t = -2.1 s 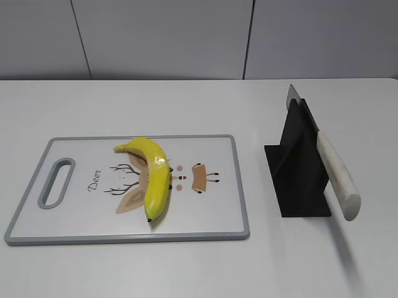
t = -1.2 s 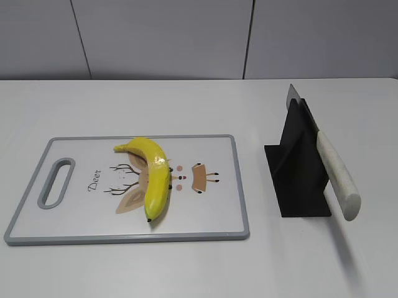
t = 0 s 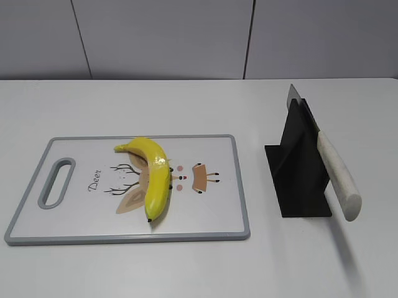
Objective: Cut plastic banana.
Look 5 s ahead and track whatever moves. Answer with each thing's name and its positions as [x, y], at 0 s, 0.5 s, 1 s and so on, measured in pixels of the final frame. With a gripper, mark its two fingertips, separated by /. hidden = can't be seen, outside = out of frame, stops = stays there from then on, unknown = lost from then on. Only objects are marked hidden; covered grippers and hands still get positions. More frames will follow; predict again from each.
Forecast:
white-handled knife: [323, 150] [323, 150] [323, 150] [323, 150] [323, 149] [328, 141] [325, 112] [303, 76] [281, 39] [234, 52] [187, 65]
robot's left gripper: outside outside outside outside outside outside outside outside outside outside/[18, 17] [101, 53]/[100, 86]
robot's right gripper: outside [364, 154]/outside [310, 186]/[351, 184] [312, 188]/[345, 186] [316, 198]/[338, 196] [323, 192]/[336, 192] [340, 148]/[353, 148] [359, 106]/[371, 102] [305, 62]/[314, 56] [245, 68]/[247, 61] [230, 78]/[231, 71]

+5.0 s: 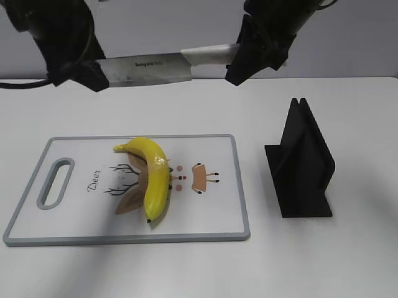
white-handled knife: [187, 65] [185, 90] [183, 116] [183, 153] [182, 143] [181, 102] [191, 87] [210, 74] [228, 62] [264, 75] [300, 88]
robot's left gripper: [101, 53]/[100, 86] [102, 72]/[102, 76] [102, 96]/[102, 98] [118, 169]/[119, 171] [114, 154]/[114, 155] [100, 102]/[100, 103] [95, 84]/[98, 110] [56, 57]/[81, 87] outside outside outside
robot's right gripper: [230, 78]/[231, 71] [228, 79]/[228, 72] [232, 101]/[233, 94] [234, 173]/[235, 166] [232, 155]/[233, 148] [235, 109]/[237, 100] [242, 106]/[244, 99] [248, 97]/[251, 90] [254, 75]/[261, 71] [278, 94]/[288, 92] [309, 110]/[320, 108]

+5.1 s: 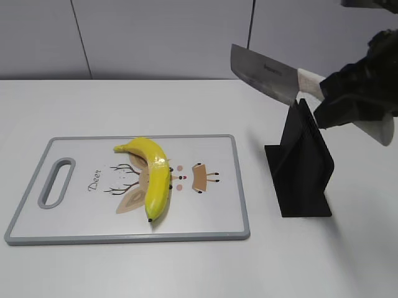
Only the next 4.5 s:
white-handled knife: [309, 91] [339, 102] [347, 114] [334, 128] [325, 139] [321, 144] stops
robot's right gripper: [320, 116]/[331, 114] [361, 131]/[375, 132] [350, 135]/[363, 136] [334, 151]/[347, 152] [315, 160]/[346, 162] [317, 150]/[367, 150] [376, 186]/outside outside outside outside

